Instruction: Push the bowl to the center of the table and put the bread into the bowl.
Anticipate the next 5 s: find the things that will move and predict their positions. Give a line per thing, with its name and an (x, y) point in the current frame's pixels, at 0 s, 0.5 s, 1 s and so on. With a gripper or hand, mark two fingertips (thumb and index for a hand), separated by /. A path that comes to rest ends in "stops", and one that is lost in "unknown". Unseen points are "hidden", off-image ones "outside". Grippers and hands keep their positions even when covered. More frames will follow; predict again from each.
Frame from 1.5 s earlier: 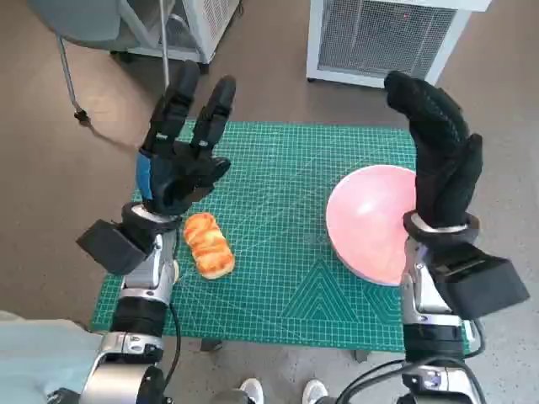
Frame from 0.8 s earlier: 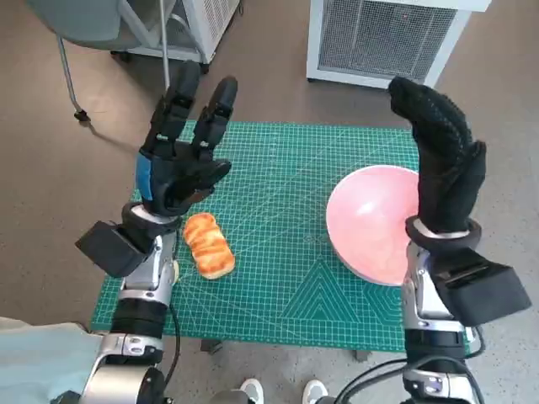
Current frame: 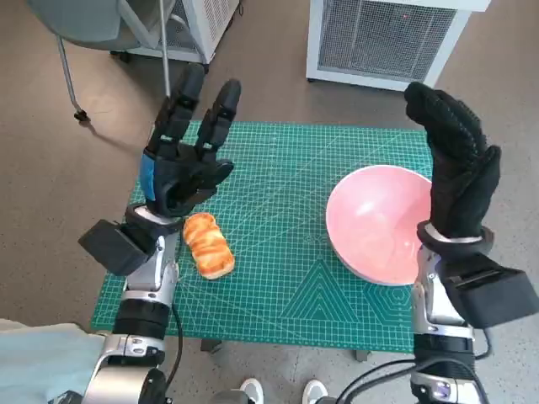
pink bowl: (392, 226) (392, 226) (392, 226) (392, 226) (392, 226) (392, 226) (392, 226) (392, 226) (376, 225) (344, 219) (324, 211)
left gripper: (231, 165)/(197, 66) (232, 165)/(197, 66) (232, 166)/(198, 66) (232, 166)/(198, 70) (232, 167)/(199, 73) (232, 168)/(201, 74) (231, 170)/(200, 79) (230, 167)/(197, 77) (227, 167)/(194, 75) (216, 173)/(182, 83) (208, 173)/(171, 83)
hand on the right: (495, 149)/(412, 87) (494, 150)/(411, 89) (492, 151)/(410, 91) (491, 152)/(410, 93) (497, 155)/(416, 97) (524, 165)/(447, 104) (537, 183)/(488, 146) (515, 217)/(470, 193) (472, 201)/(432, 183) (444, 178)/(408, 166) (426, 158)/(389, 148)

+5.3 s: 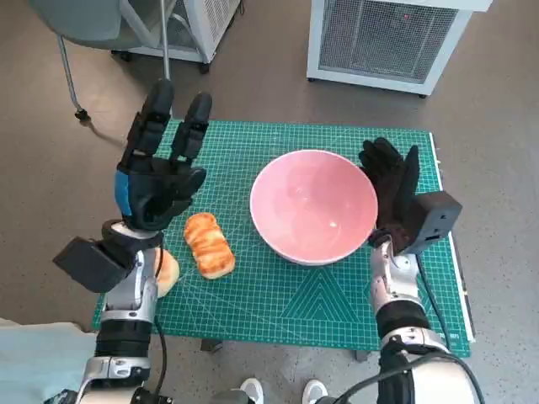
long striped bread roll: (209, 245) (209, 245) (209, 245) (209, 245) (209, 245) (209, 245) (209, 245) (209, 245) (209, 245) (208, 244) (207, 227)
left gripper: (203, 173)/(166, 82) (179, 199)/(163, 113) (171, 231)/(195, 163) (169, 257)/(224, 203) (189, 254)/(245, 211) (193, 258)/(245, 217) (188, 263)/(237, 231) (190, 259)/(235, 232) (192, 254)/(234, 232) (193, 249)/(232, 232) (188, 233)/(230, 213)
hand on the right: (414, 147)/(379, 140) (464, 128)/(417, 109) (497, 141)/(434, 94) (517, 153)/(445, 88) (510, 159)/(437, 95) (513, 168)/(439, 101) (516, 176)/(440, 106) stops

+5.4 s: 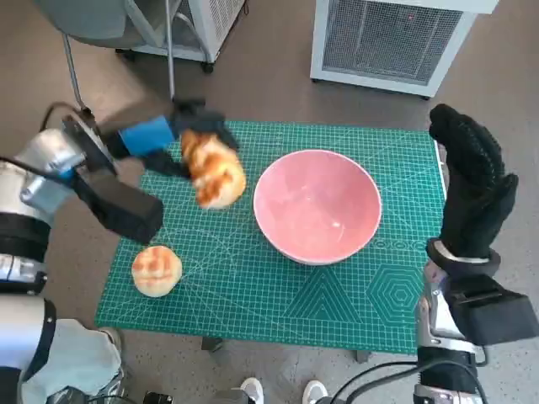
long striped bread roll: (211, 167) (247, 176) (283, 185) (300, 198) (290, 215) (297, 217) (307, 215) stops
left gripper: (189, 173)/(236, 147) (225, 180)/(271, 159) (261, 187)/(307, 170) (281, 194)/(329, 174) (277, 201)/(330, 166) (228, 220)/(279, 172) (167, 242)/(216, 183) (120, 265)/(166, 196) (136, 287)/(178, 226) (146, 297)/(186, 245) (148, 294)/(188, 255)
hand on the right: (513, 177)/(438, 109) (511, 181)/(436, 112) (510, 186)/(435, 116) (508, 189)/(434, 119) (507, 191)/(433, 121) (501, 187)/(426, 119) (494, 182)/(417, 117) (486, 177)/(408, 114) (485, 175)/(407, 114) (490, 174)/(411, 112) (494, 175)/(414, 112)

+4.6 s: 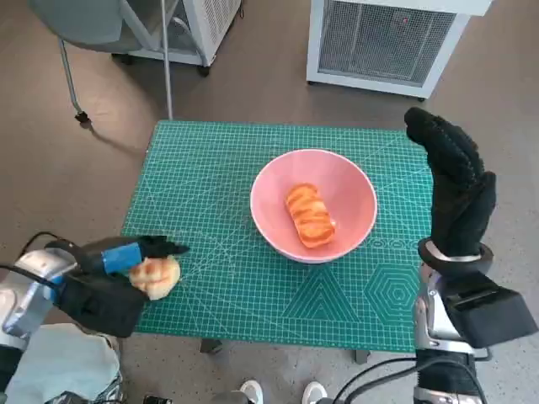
round bread bun: (155, 273) (157, 271) (159, 269) (208, 186) (253, 147) (291, 175) (323, 198) (330, 200) (335, 203) stops
left gripper: (147, 298)/(188, 248) (148, 292)/(189, 256) (148, 287)/(190, 264) (200, 211)/(244, 176) (244, 174)/(290, 136) (278, 193)/(326, 168) (307, 210)/(356, 188) (316, 214)/(365, 158) (288, 165)/(310, 70) (247, 133)/(217, 32) (244, 138)/(206, 34)
hand on the right: (491, 174)/(412, 112) (494, 175)/(415, 112) (498, 176)/(418, 113) (498, 174)/(418, 113) (497, 174)/(417, 113) (493, 177)/(414, 114) (491, 178)/(412, 114) (494, 174)/(415, 110) (504, 153)/(419, 86) (511, 126)/(418, 56) (508, 118)/(413, 49)

